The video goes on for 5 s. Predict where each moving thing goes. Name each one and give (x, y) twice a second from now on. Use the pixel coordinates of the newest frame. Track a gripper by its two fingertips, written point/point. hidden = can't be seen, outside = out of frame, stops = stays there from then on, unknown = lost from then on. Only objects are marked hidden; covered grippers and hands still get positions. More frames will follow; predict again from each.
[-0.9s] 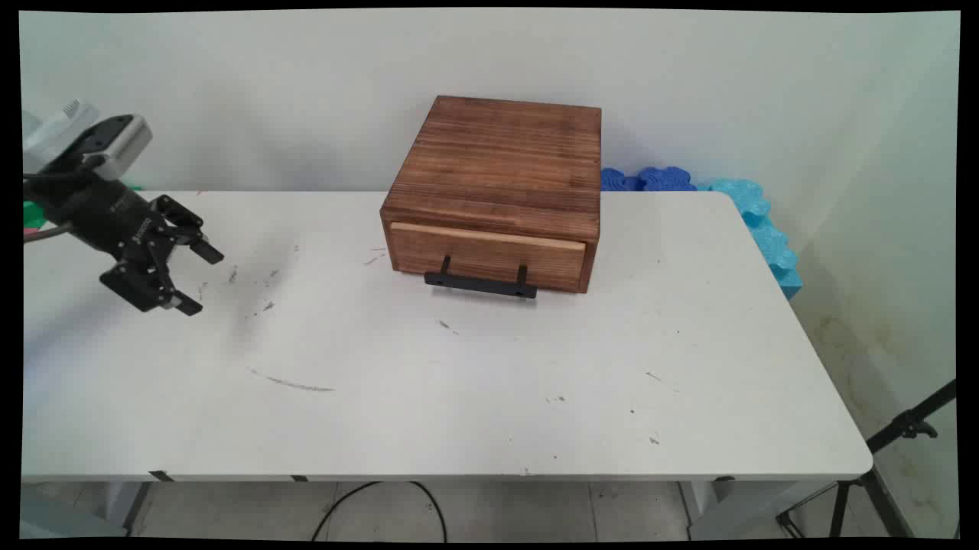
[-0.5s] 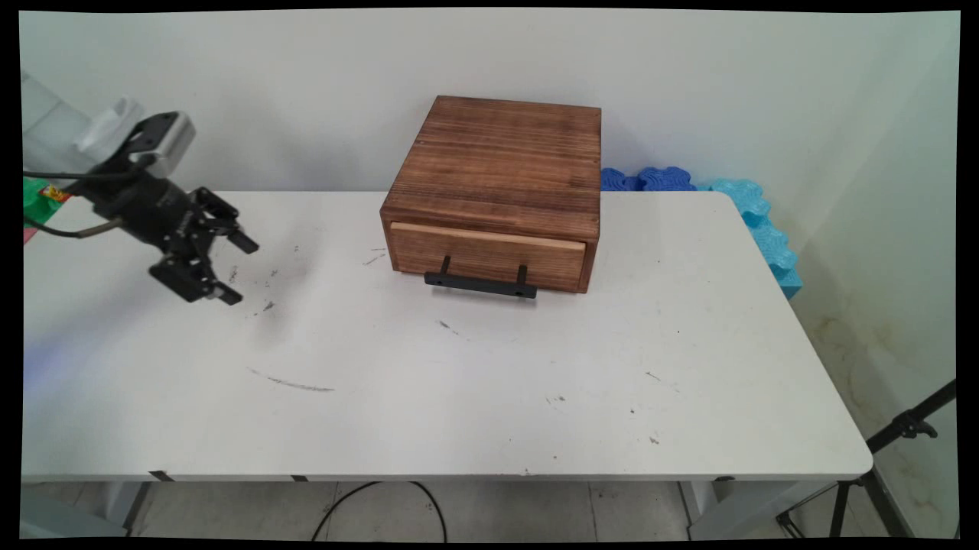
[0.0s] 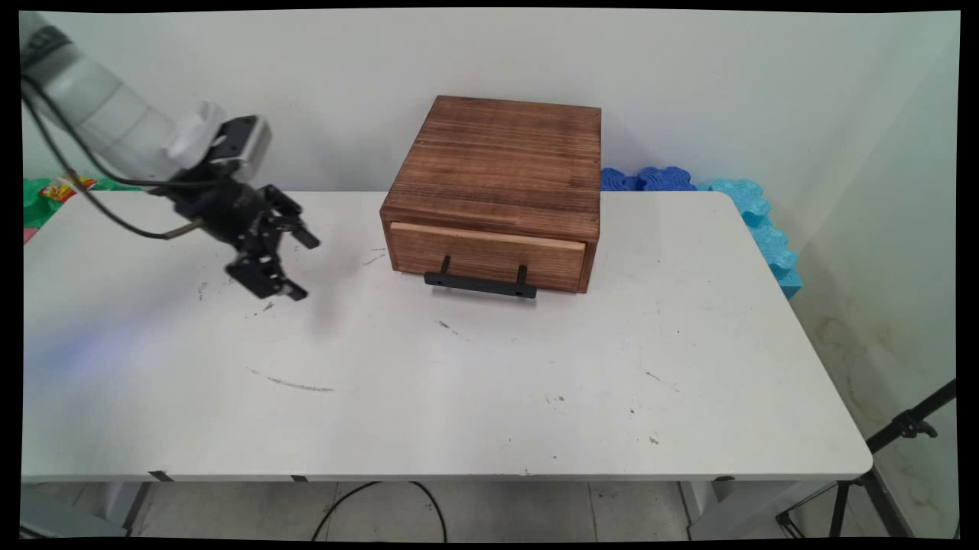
wooden drawer with black handle: (493, 203) (493, 203) (493, 203) (493, 203) (493, 203) (493, 203) (492, 208) (490, 218) (486, 237) (482, 259) (479, 280)
orange snack packet: hidden hidden hidden hidden hidden hidden hidden hidden (470, 249) (465, 272) (459, 294)
red and black snack packet: hidden hidden hidden hidden hidden hidden hidden hidden (531, 253) (528, 277) (525, 299)
black robot gripper: (315, 244)/(303, 295) (382, 240)/(374, 292) (431, 240)/(425, 292) (459, 251)/(454, 303) (473, 266)/(467, 318) (478, 280)/(472, 331) (480, 291)/(474, 342) (478, 305)/(472, 360) (470, 329)/(461, 387) (459, 358)/(448, 421) (451, 388)/(438, 456)

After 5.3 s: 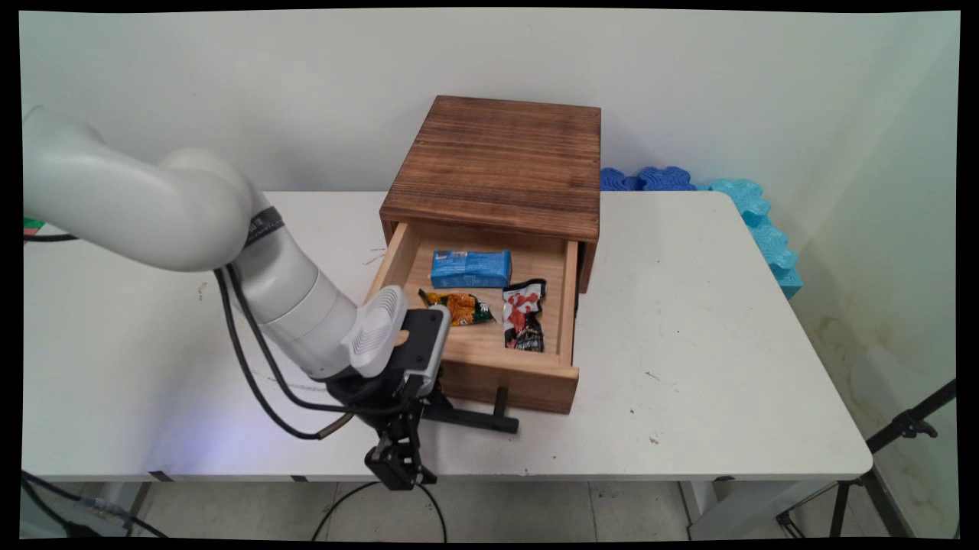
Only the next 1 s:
wooden drawer with black handle: (477, 293) (474, 308) (471, 319)
blue snack pack: (470, 269) (466, 282) (463, 292)
orange snack packet: (456, 309) (452, 323) (448, 335)
red and black snack packet: (523, 315) (521, 332) (519, 345)
black robot gripper: (445, 408)/(431, 480) (437, 429)/(423, 506) (433, 446)/(415, 526)

